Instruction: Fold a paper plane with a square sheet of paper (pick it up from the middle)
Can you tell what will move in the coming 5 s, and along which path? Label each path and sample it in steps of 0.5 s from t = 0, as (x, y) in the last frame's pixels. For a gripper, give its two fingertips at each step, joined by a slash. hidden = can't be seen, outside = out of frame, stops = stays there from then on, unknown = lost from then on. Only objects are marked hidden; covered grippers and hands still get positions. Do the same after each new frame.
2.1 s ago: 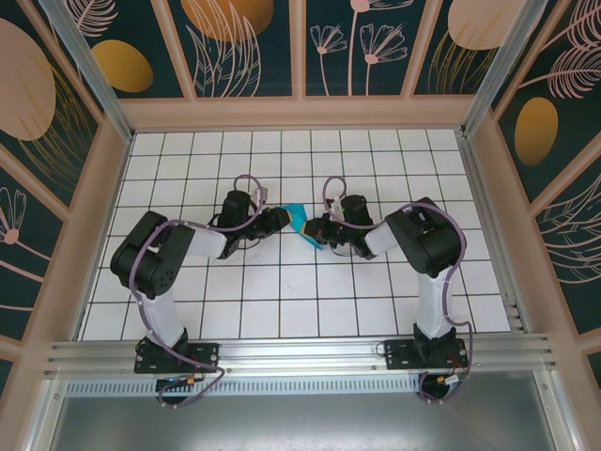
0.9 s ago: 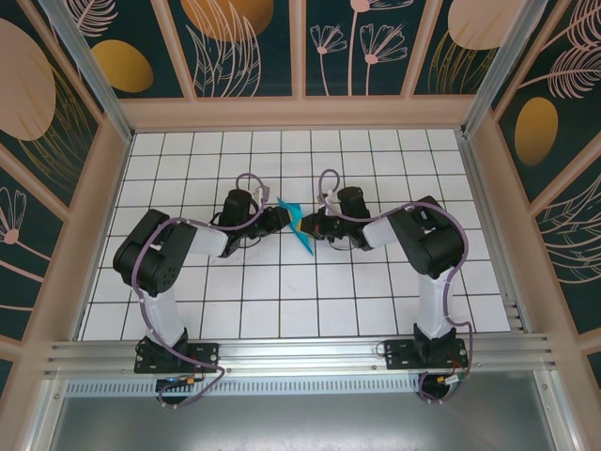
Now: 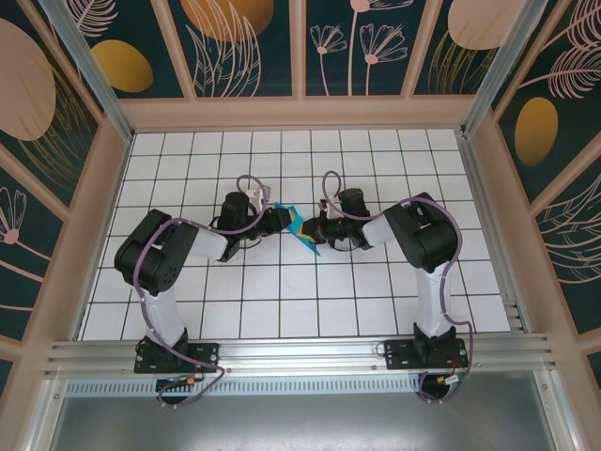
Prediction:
robot's right gripper: (298, 233)/(298, 233) (297, 233)/(298, 233) (296, 231)/(297, 233) (297, 228)/(302, 230) (305, 233)/(311, 233) (302, 232)/(307, 230) (300, 234)/(304, 231) (300, 234)/(301, 234) (298, 234)/(298, 234) stops

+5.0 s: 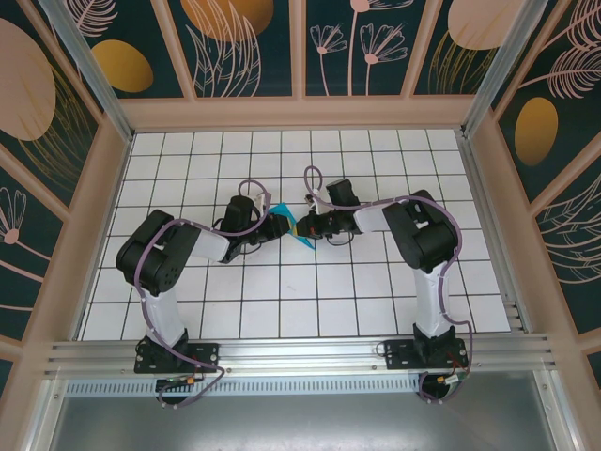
robot's right gripper: (294, 233)/(294, 233) (294, 233)/(295, 233) (295, 232)/(295, 232) (295, 232)/(295, 232) (295, 232)/(295, 232) (296, 232)/(298, 233) (298, 233)/(301, 234) (301, 234)/(304, 235) (307, 238)/(307, 238) stops

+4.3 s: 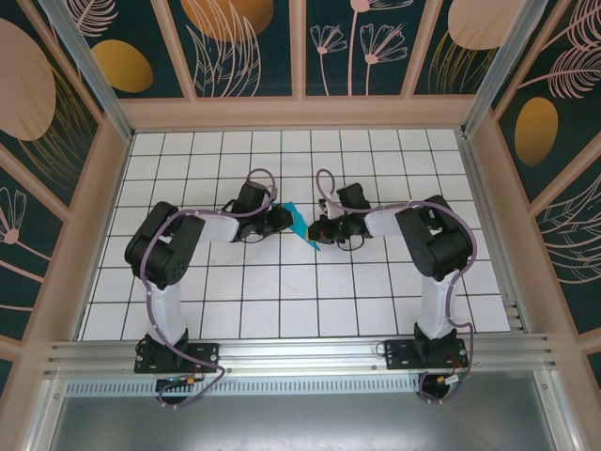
robot's right gripper: (307, 237)/(307, 237) (307, 237)/(307, 237) (307, 237)/(307, 237) (309, 239)/(311, 240) (312, 242)/(312, 243) (309, 234)/(311, 235) (306, 241)/(307, 241) (308, 242)/(308, 242) (319, 250)/(319, 250) (313, 237)/(314, 237) (309, 241)/(309, 241)

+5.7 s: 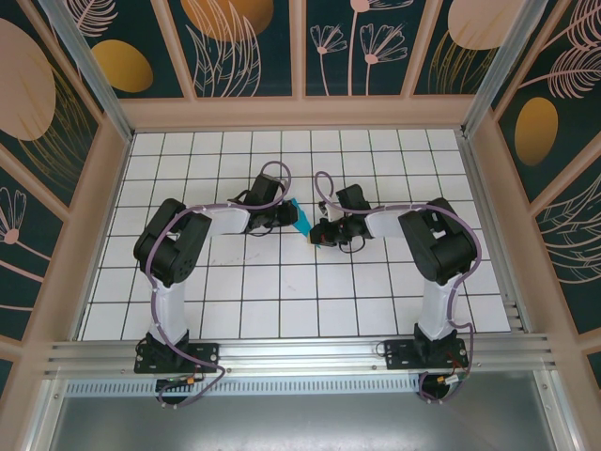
robot's left gripper: (291, 216)/(294, 215) (287, 215)/(290, 214) (283, 214)/(286, 214) (264, 201)/(268, 200) (301, 220)/(303, 219) (295, 220)/(297, 219) (276, 211)/(279, 209) (265, 205)/(268, 204) (296, 207)/(298, 206) (293, 213)/(294, 213) (292, 213)/(294, 213)

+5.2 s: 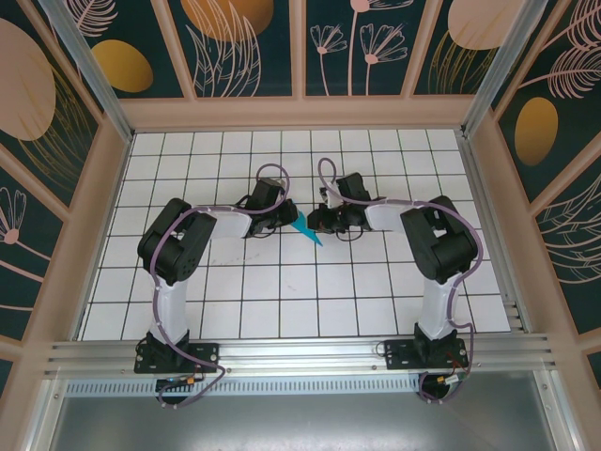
blue paper plane: (294, 216) (294, 216) (294, 216) (294, 216) (294, 216) (294, 216) (294, 216) (314, 199) (326, 201) (325, 210) (325, 210)
robot's left gripper: (292, 213)/(294, 213) (292, 213)/(293, 212) (277, 209)/(279, 208) (268, 207)/(271, 205) (251, 203)/(258, 199) (233, 194)/(253, 185) (228, 200)/(254, 188) (228, 201)/(255, 189) (233, 206)/(259, 193) (249, 206)/(268, 195) (277, 212)/(293, 204)
robot's right gripper: (306, 225)/(308, 226) (305, 227)/(307, 228) (306, 229)/(307, 229) (307, 229)/(308, 229) (303, 227)/(307, 227) (301, 208)/(311, 210) (300, 218)/(302, 218) (315, 190)/(316, 190) (324, 209)/(324, 209) (307, 217)/(312, 217) (314, 199)/(325, 200)

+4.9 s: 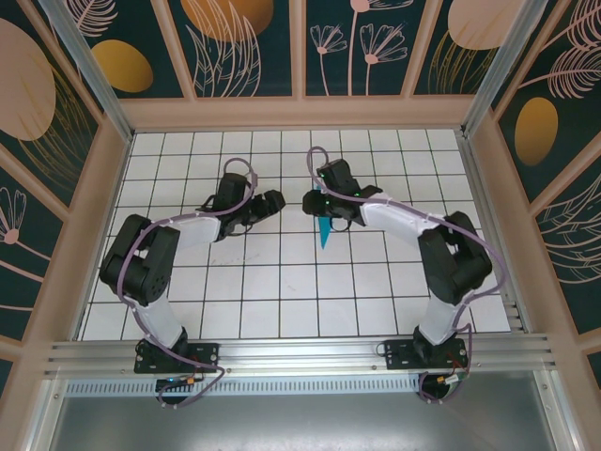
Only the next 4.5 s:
blue paper plane: (325, 210) (325, 210) (325, 210) (318, 210) (316, 204) (315, 199) (315, 199) (317, 200) (319, 205) (319, 214)
robot's left gripper: (268, 210)/(283, 201) (304, 208)/(322, 204) (312, 211)/(325, 211) (308, 210)/(309, 210) (301, 201)/(302, 200) (308, 199)/(308, 199) (306, 199)/(306, 199) (309, 201)/(310, 201) (304, 208)/(305, 208) (302, 213)/(306, 211)
robot's right gripper: (308, 204)/(318, 205) (352, 206)/(366, 214) (365, 210)/(379, 220) (352, 205)/(364, 214) (337, 201)/(345, 209) (328, 203)/(335, 209) (329, 201)/(336, 207) (327, 201)/(332, 206) (335, 207)/(335, 207) (333, 212)/(333, 212)

